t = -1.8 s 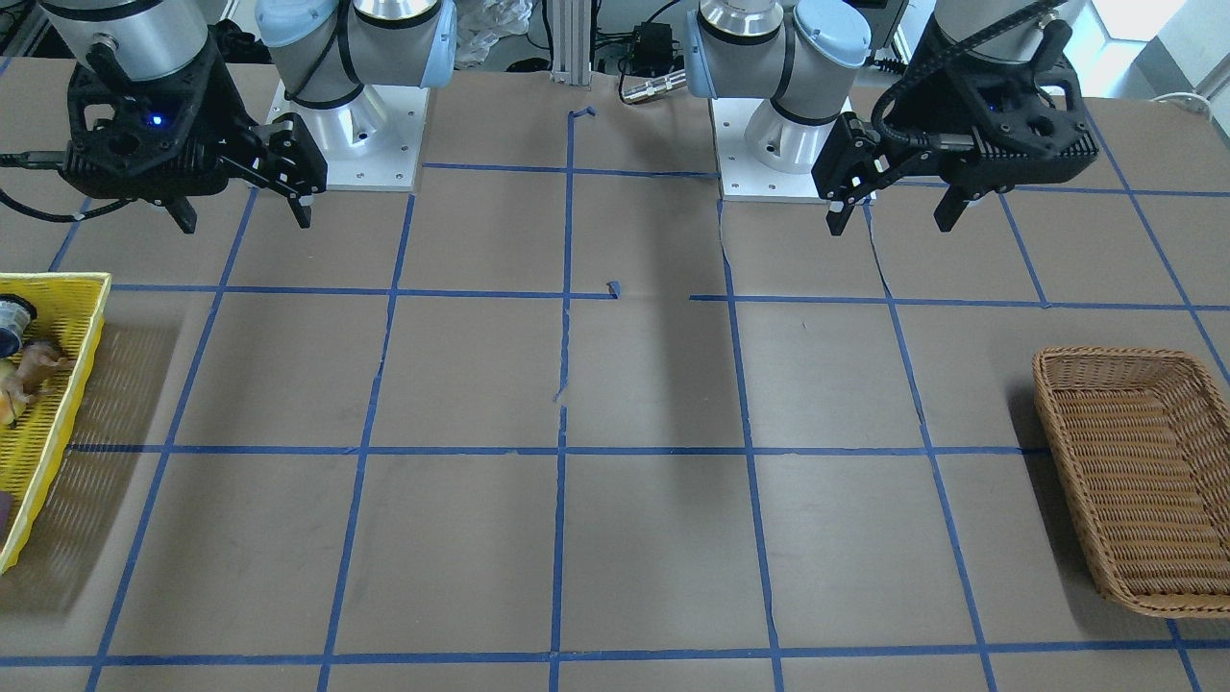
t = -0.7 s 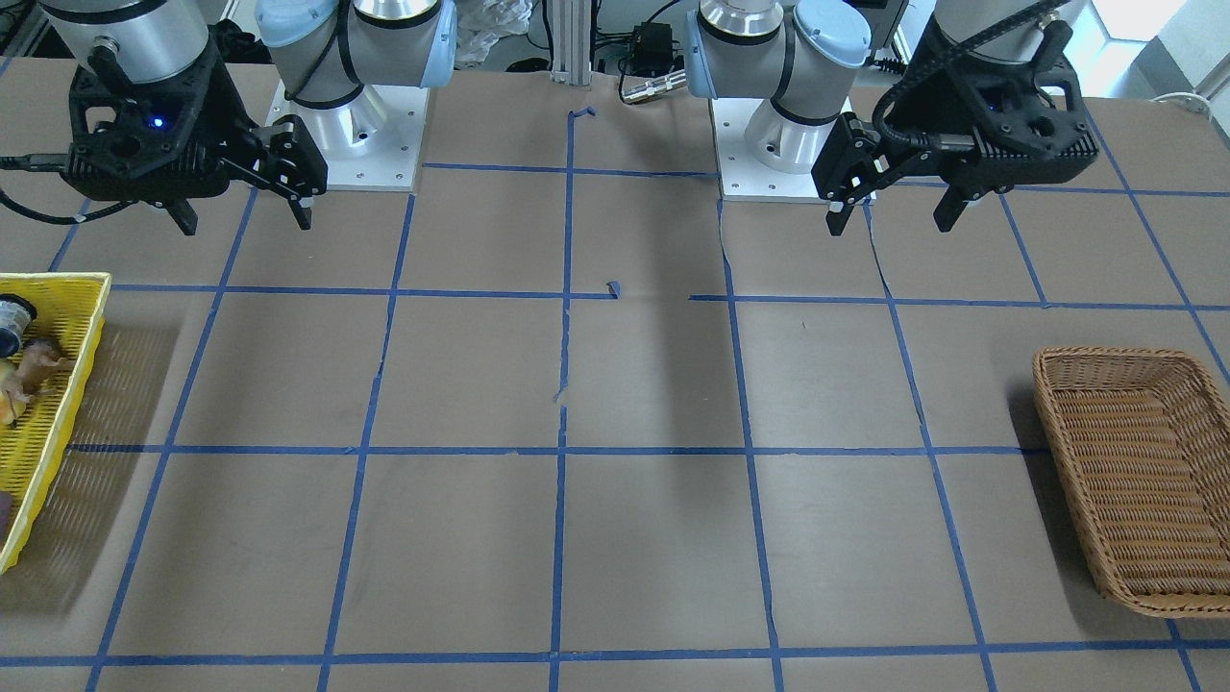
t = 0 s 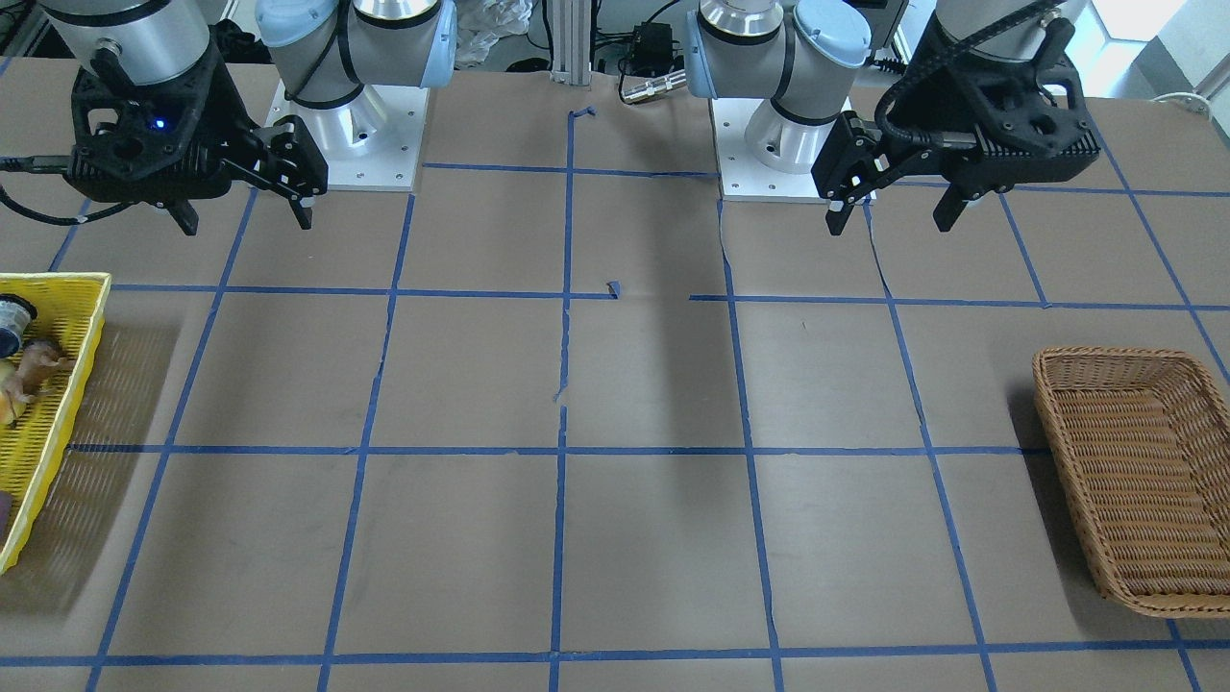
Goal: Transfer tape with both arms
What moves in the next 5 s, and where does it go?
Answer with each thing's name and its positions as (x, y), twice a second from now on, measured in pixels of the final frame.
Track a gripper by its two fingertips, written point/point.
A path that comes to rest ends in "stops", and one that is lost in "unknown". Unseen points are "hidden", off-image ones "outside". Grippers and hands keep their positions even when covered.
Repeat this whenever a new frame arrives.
robot's right gripper: (303, 222)/(198, 227) (303, 222)/(198, 226) (303, 222)/(198, 227) (300, 221)/(195, 227) (300, 221)/(194, 227) (302, 221)/(198, 227) (302, 221)/(197, 227) (278, 236)/(175, 242) (100, 280)/outside outside outside

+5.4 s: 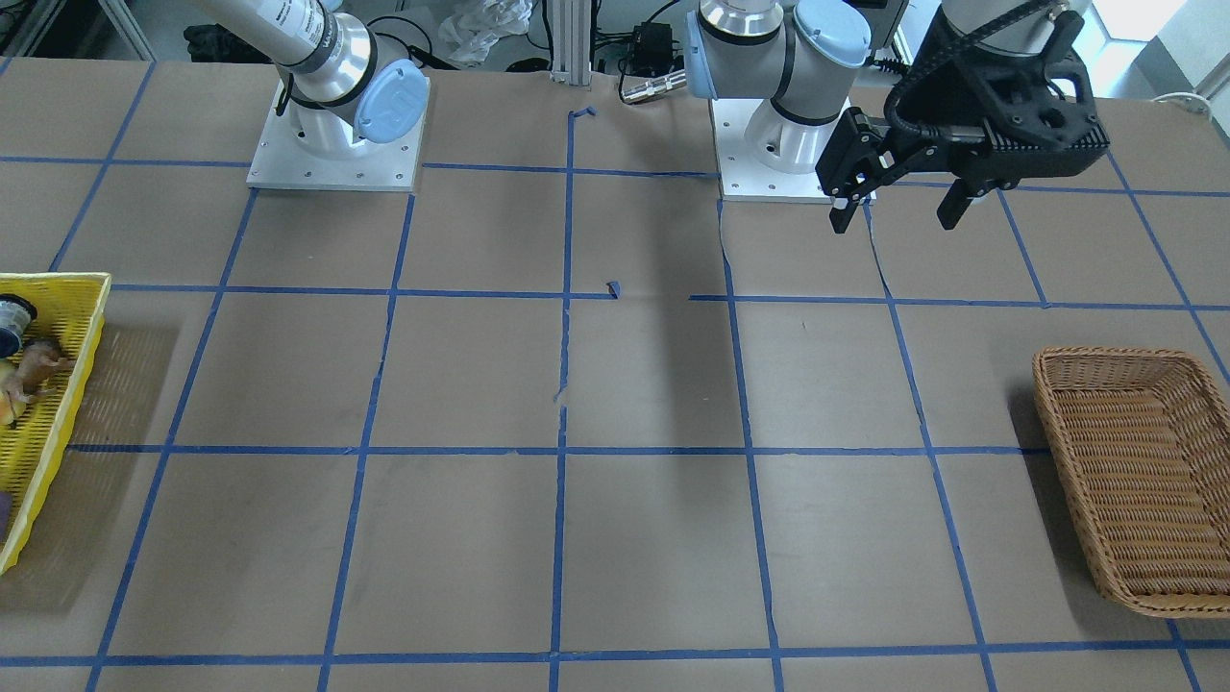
yellow tape roll: hidden hidden hidden hidden (58, 450) (302, 443) (481, 434) (533, 424) (557, 419) stops
robot's left gripper: (938, 222)/(840, 226) (937, 222)/(839, 226) (937, 222)/(839, 226) (938, 222)/(840, 226) (938, 222)/(840, 226) (938, 223)/(840, 227) (939, 223)/(841, 227) (939, 222)/(841, 226) (934, 225)/(837, 229) (892, 264)/(798, 266) (708, 379)/(622, 374)
robot's right gripper: outside outside outside outside (37, 405)/(13, 410) (377, 428)/(357, 429) (567, 421)/(551, 418) (601, 409)/(573, 404) (613, 412)/(545, 401) (454, 412)/(367, 404) (288, 327)/(186, 323)

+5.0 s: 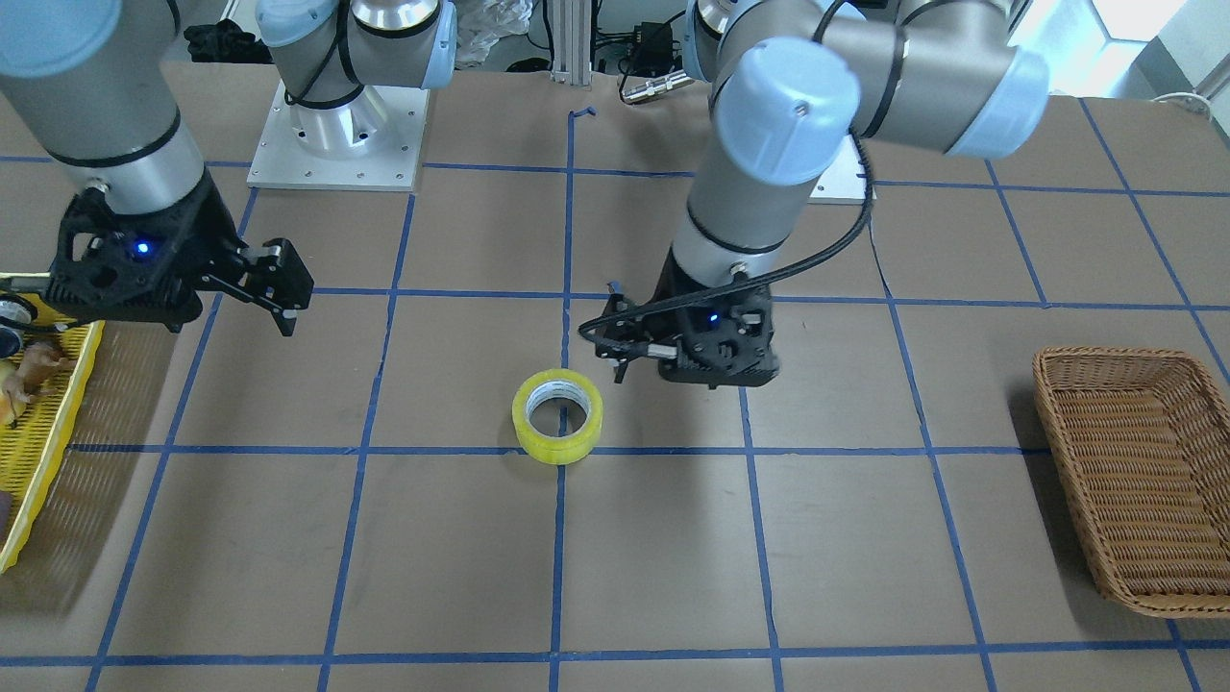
yellow tape roll: (557, 417) (557, 417) (557, 417) (552, 419) (707, 418) (871, 417) (1034, 415) (1079, 438) (1113, 464) (1132, 479) (1132, 479)
robot's left gripper: (712, 377)/(626, 372) (640, 411)/(571, 404) (620, 411)/(563, 404) (598, 423)/(576, 421) (652, 428)/(635, 427) (883, 428)/(863, 428) (1083, 416)/(1064, 415) (1204, 445)/(1186, 442) (1188, 480)/(1170, 476) (1209, 493)/(1151, 480) (1126, 460)/(1043, 450)
robot's right gripper: (289, 330)/(187, 326) (310, 269)/(209, 271) (316, 249)/(215, 251) (324, 244)/(223, 247) stops

